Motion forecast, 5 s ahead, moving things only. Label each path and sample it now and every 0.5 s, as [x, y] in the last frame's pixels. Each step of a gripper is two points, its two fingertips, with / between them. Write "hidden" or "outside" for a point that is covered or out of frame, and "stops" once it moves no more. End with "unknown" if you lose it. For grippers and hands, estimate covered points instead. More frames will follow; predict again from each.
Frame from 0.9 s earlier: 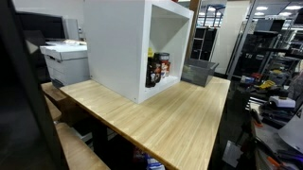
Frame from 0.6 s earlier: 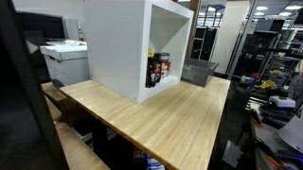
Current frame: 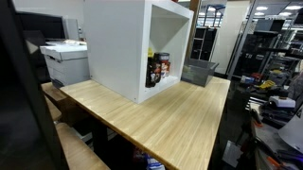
gripper: outside outside outside outside outside outside outside outside [190, 2]/outside [192, 5]/outside [194, 6]/outside

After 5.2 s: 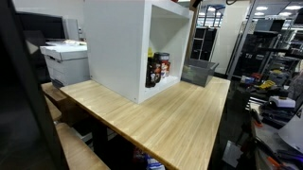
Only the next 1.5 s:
gripper: [194, 7]/outside [196, 11]/[197, 2] [197, 17]/[199, 8] [198, 18]/[199, 10]

